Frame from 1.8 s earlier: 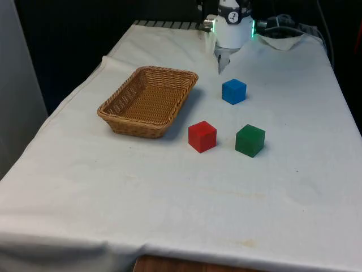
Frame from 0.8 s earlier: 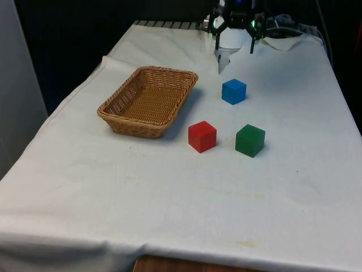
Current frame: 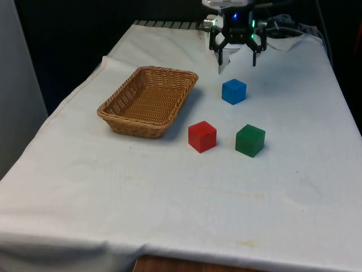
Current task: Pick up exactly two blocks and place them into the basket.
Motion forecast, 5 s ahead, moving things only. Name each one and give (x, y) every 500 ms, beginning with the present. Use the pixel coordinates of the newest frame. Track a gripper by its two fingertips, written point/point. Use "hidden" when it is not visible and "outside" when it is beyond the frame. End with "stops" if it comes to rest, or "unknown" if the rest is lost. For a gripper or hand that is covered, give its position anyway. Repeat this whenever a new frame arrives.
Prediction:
blue cube: (234, 92) (234, 92) (234, 92) (234, 92) (235, 91) (237, 88) (240, 74) (238, 61) (227, 54) (212, 53) (193, 61)
black robot gripper: (220, 64)/(254, 66) (219, 73)/(252, 75) (218, 81)/(250, 85) (217, 90)/(249, 94) (220, 91)/(246, 95) (224, 90)/(245, 92) (227, 77)/(247, 78) (225, 65)/(247, 65) (213, 58)/(236, 58) (199, 58)/(221, 57) (180, 65)/(201, 65)

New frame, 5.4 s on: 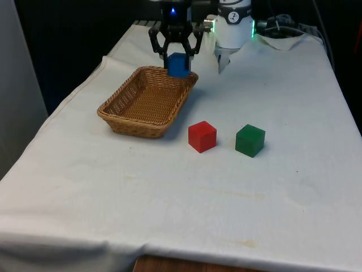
blue cube: (179, 65) (173, 73) (171, 75) (169, 76) (167, 81) (166, 85) stops
black robot gripper: (166, 68)/(187, 69) (160, 76)/(182, 78) (159, 78)/(180, 79) (157, 79)/(178, 82) (153, 79)/(178, 82) (148, 79)/(179, 83) (149, 74)/(183, 77) (157, 67)/(193, 69) (176, 70)/(213, 70) (194, 74)/(233, 75) (212, 83)/(252, 83)

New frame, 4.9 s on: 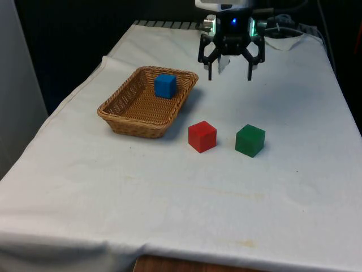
green cube: (250, 141) (250, 141) (250, 141) (250, 141) (250, 141) (250, 142) (253, 142) (249, 134) (239, 120) (226, 107) (202, 98)
black robot gripper: (210, 80)/(249, 80) (222, 94)/(262, 94) (234, 108)/(274, 108) (243, 121)/(283, 121) (238, 130)/(278, 131) (236, 139)/(276, 141) (240, 147)/(271, 148) (236, 141)/(261, 141) (225, 126)/(250, 128) (212, 113)/(237, 115) (189, 105)/(214, 107)

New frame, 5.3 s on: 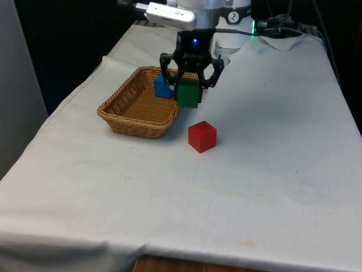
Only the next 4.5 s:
green cube: (188, 93) (168, 90) (156, 95) (154, 105) (154, 109) stops
black robot gripper: (176, 100)/(200, 102) (156, 96)/(179, 99) (144, 101)/(167, 104) (142, 108)/(166, 111) (138, 108)/(170, 112) (136, 97)/(172, 101) (150, 87)/(188, 89) (172, 83)/(212, 84) (193, 82)/(233, 83) (214, 86)/(255, 86)

